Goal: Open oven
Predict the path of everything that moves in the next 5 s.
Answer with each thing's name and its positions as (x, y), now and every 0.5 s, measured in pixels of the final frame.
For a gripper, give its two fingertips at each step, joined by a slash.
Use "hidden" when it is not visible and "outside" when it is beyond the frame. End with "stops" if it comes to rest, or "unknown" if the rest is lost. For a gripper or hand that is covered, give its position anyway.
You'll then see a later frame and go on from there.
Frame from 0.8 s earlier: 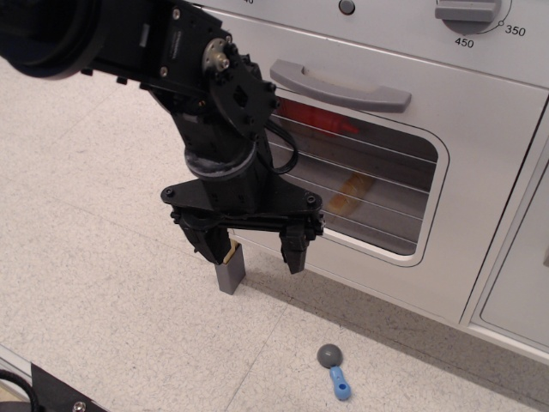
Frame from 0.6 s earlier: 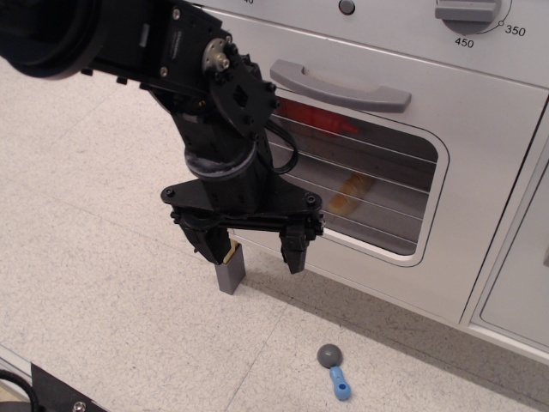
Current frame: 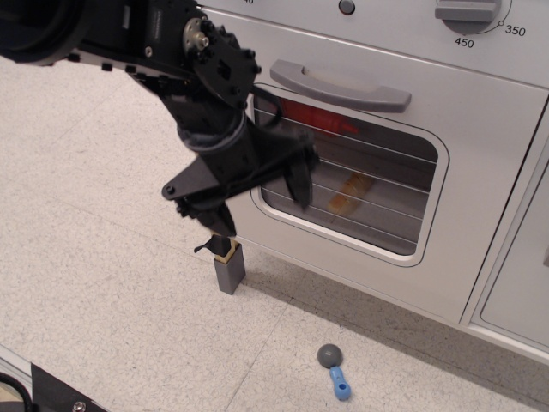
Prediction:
white oven door with window and gray handle: (347, 170) (347, 170) (347, 170) (347, 170) (343, 179) (327, 196) (334, 190) (339, 185) (338, 186) (325, 198) (300, 216)
black robot gripper: (229, 236)/(305, 207) (263, 169)/(316, 118) (280, 150)/(319, 96) (296, 137)/(323, 80) (287, 148)/(317, 90) (264, 169)/(307, 114) (294, 143)/(347, 85) (354, 141)/(403, 79) (372, 147)/(411, 82) (348, 172)/(394, 103) (295, 203)/(358, 139)

